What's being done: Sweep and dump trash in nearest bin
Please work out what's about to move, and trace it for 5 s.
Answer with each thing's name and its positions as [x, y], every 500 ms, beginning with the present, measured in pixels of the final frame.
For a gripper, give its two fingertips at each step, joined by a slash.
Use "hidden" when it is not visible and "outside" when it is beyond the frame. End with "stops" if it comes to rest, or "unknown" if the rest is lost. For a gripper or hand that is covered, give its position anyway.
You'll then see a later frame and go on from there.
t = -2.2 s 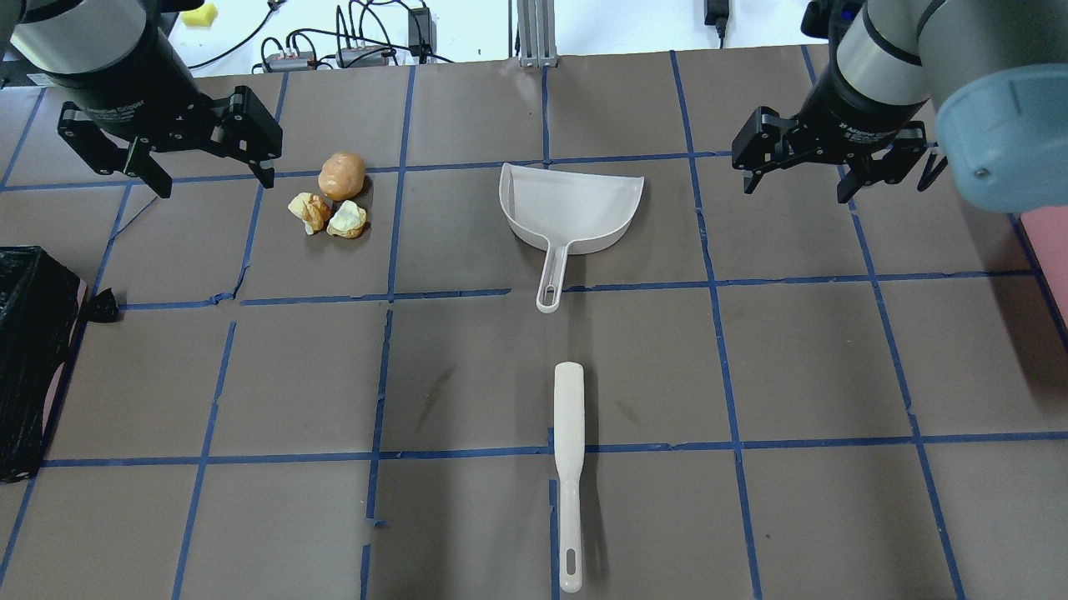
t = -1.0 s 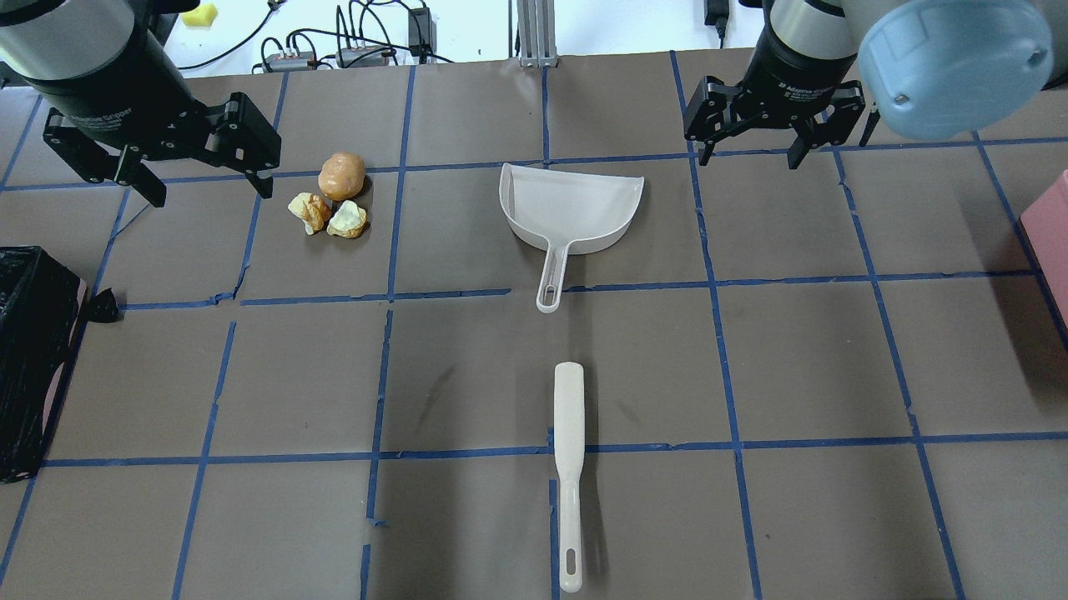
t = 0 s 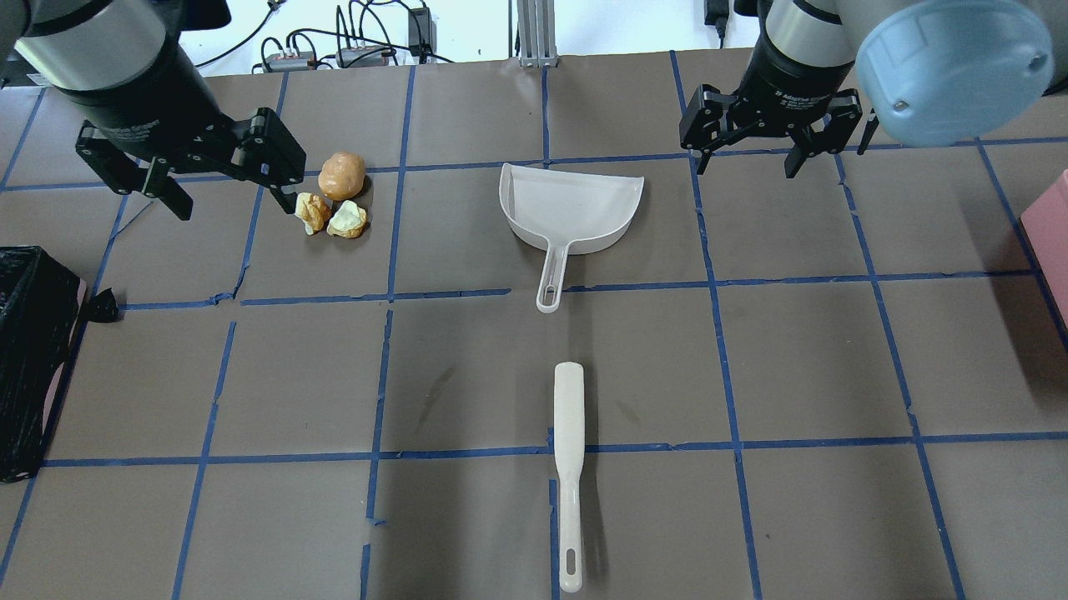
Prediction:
white dustpan: [569, 218] [569, 218] [569, 218] [569, 218] [569, 218] [569, 218] [578, 216] [569, 199] [516, 159] [402, 147] [308, 176]
robot's left gripper: [200, 215]/[294, 209] [313, 240]/[393, 241] [421, 261]/[491, 268] [494, 277]/[559, 281] [532, 295]/[594, 300] [544, 298]/[588, 304] [552, 296]/[574, 299] [535, 265]/[557, 269] [450, 220]/[473, 226] [318, 200]/[339, 209] [195, 218]/[212, 231]
robot's right gripper: [701, 168]/[784, 172] [704, 170]/[786, 174] [741, 174]/[822, 177] [789, 180]/[868, 181] [794, 187]/[873, 188] [793, 186]/[872, 188] [793, 186]/[872, 187] [781, 185]/[859, 187] [710, 232]/[787, 233] [633, 290]/[709, 294] [579, 358]/[653, 362]

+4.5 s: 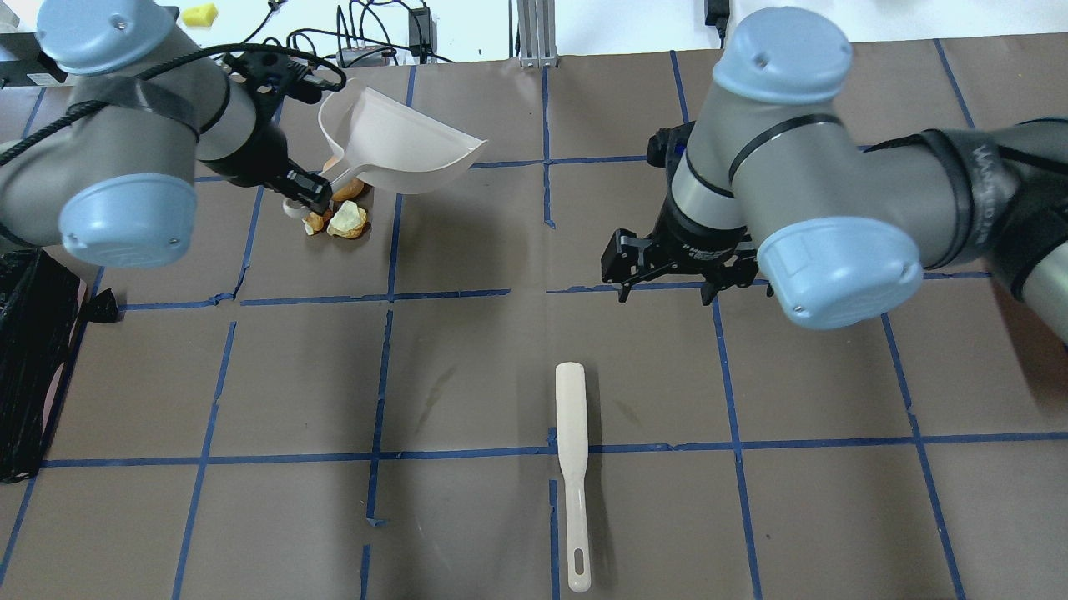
white dustpan: [394, 147] [301, 179] [211, 211] [187, 235] [198, 245] [211, 245] [223, 241] [231, 239] [235, 238] stops
robot's left gripper: [308, 201]/[329, 210] [187, 219]/[203, 233] [73, 248]/[85, 265] [42, 264]/[50, 281] [67, 268]/[71, 285] [87, 261]/[89, 278] [100, 257]/[102, 274] [114, 258]/[117, 274] [118, 263]/[121, 279] stops
robot's right gripper: [627, 294]/[703, 298] [578, 364]/[652, 367] [559, 429]/[632, 434] [549, 462]/[622, 468] [557, 483]/[631, 495] [547, 489]/[621, 502] [537, 500]/[609, 511] [535, 521]/[606, 529] [538, 526]/[607, 532] [536, 520]/[605, 525] [543, 519]/[608, 524]

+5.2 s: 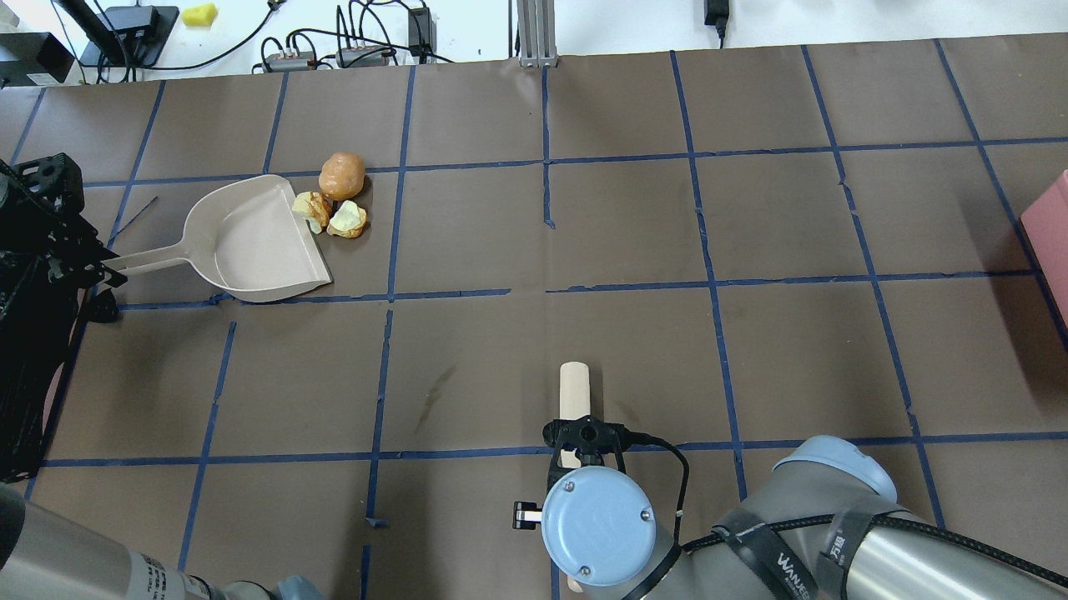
white hand brush: [576, 470] [575, 461] [568, 416] [526, 321] [484, 225] [446, 197] [408, 185] [373, 190] [373, 188] [384, 180] [369, 187]
robot's right gripper: [551, 517]/[602, 521] [566, 514]/[586, 516] [559, 462]/[579, 464] [536, 370]/[555, 370] [477, 275]/[494, 276] [442, 247]/[459, 247] [410, 241]/[427, 241] [375, 252]/[392, 251] [376, 249]/[392, 248] [390, 239]/[407, 238] [382, 232]/[398, 231]

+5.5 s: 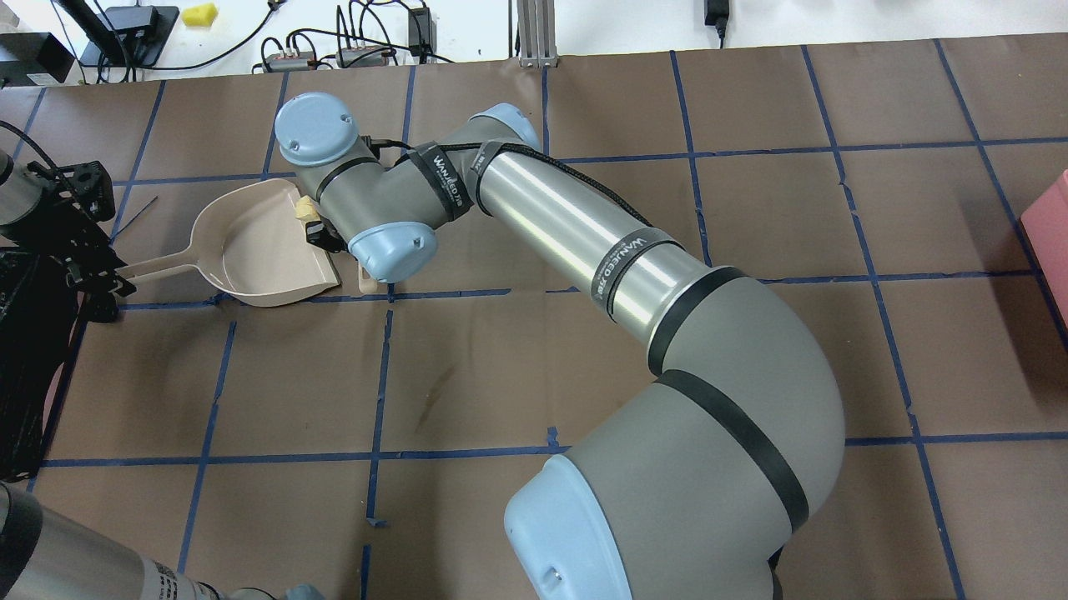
white dustpan: [250, 245] [250, 244] [250, 243] [250, 242] [252, 241] [253, 240] [249, 236] [247, 228] [247, 213] [231, 199] [185, 173]
white hand brush: [354, 195] [325, 209] [296, 223] [268, 236] [306, 209] [346, 180] [420, 180] [466, 200] [478, 210] [491, 227] [515, 250]
brown bread roll: hidden hidden hidden [284, 197] [276, 191] [267, 186] [258, 183] [255, 173] [251, 158] [232, 146] [180, 118]
golden bread chunk: [312, 210] hidden hidden hidden hidden [264, 223] [258, 220] [254, 211] [252, 195] [236, 184] [189, 158]
pale bread chunk: hidden hidden hidden hidden hidden [260, 263] [254, 259] [252, 250] [252, 235] [238, 223] [197, 197]
robot's left gripper: [133, 279]/[135, 294] [134, 279]/[136, 295] [134, 279]/[136, 294] [135, 279]/[138, 294] [146, 282]/[149, 297] [145, 279]/[149, 293] [136, 273]/[141, 287] [134, 263]/[139, 278] [135, 249]/[142, 263] [124, 244]/[131, 258] [82, 224]/[92, 238]
robot's right gripper: [360, 256]/[377, 254] [309, 284]/[326, 282] [255, 316]/[274, 314] [266, 302]/[285, 299] [287, 272]/[306, 270] [340, 244]/[359, 243] [421, 240]/[439, 240] [460, 274]/[478, 274] [470, 286]/[488, 286] [482, 301]/[501, 301] [503, 322]/[522, 323]

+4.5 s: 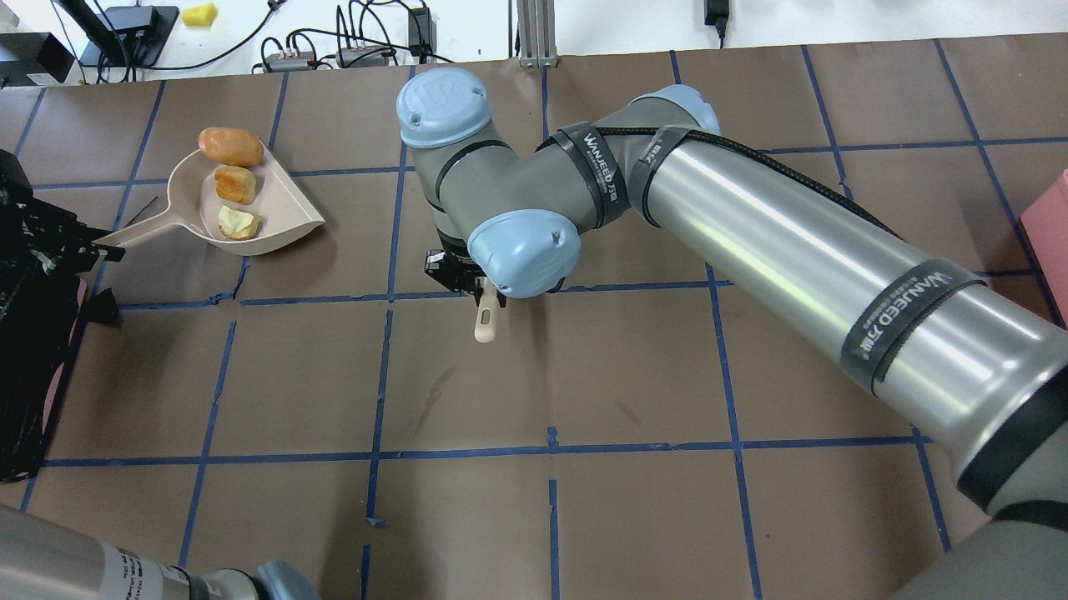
white dustpan: [230, 198] [180, 171] [113, 166] [56, 200] [7, 230] hidden hidden hidden hidden hidden hidden
white hand brush: [492, 228] [516, 252] [528, 282] [534, 327] [540, 368] [544, 388] [548, 408] [549, 414] [549, 413] [554, 428] [558, 431]
brown bread roll: [230, 145] [174, 116] [122, 98] hidden hidden hidden hidden hidden hidden hidden hidden
golden bread chunk: [235, 183] [184, 156] [137, 140] hidden hidden hidden hidden hidden hidden hidden hidden
pale bread chunk: [237, 222] [193, 196] [150, 180] hidden hidden hidden hidden hidden hidden hidden hidden
robot's left gripper: [121, 243]/[129, 257] [78, 223]/[88, 237] outside/[5, 241] outside outside outside outside outside outside outside outside
robot's right gripper: [484, 302]/[503, 302] [503, 323]/[522, 324] [512, 346]/[532, 348] [517, 382]/[537, 385] [520, 424]/[541, 426] [525, 445]/[546, 445] [536, 463]/[558, 463] [537, 461]/[558, 460] [537, 461]/[558, 461] [540, 470]/[560, 470] [545, 476]/[565, 475]

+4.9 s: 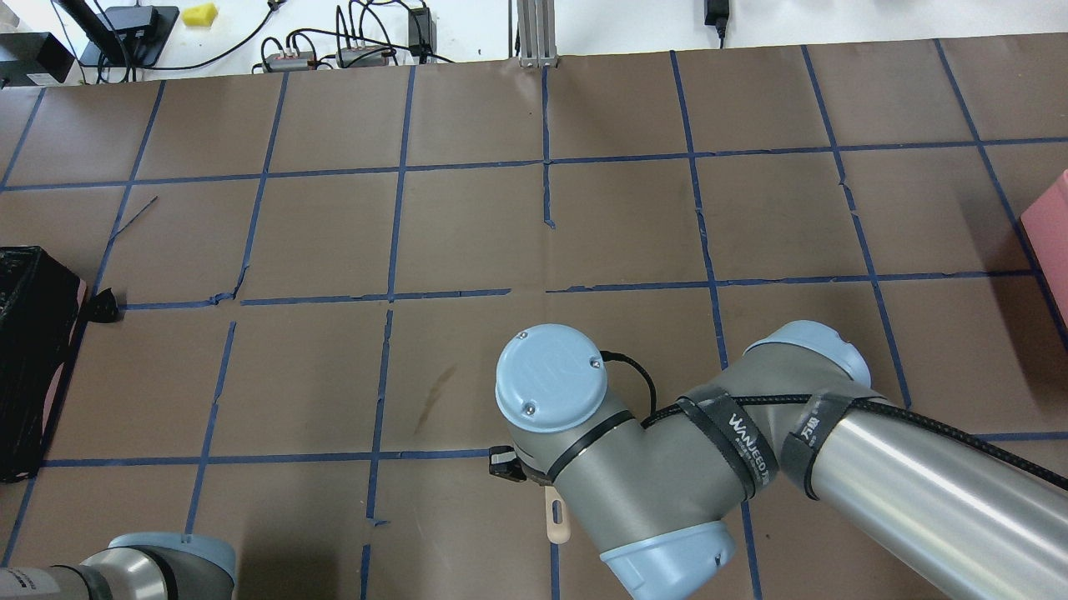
white hand brush: [557, 433] [562, 415] [562, 415] [562, 417] [574, 420] stops
robot's right gripper: [545, 479]/[565, 478] [550, 458]/[570, 457] [552, 461]/[572, 460] [551, 462]/[572, 461] [529, 457]/[593, 454] [528, 416]/[600, 413] [572, 354]/[645, 356] [637, 283]/[713, 288] [720, 207]/[802, 209] [764, 174]/[852, 176] [769, 180]/[858, 179]

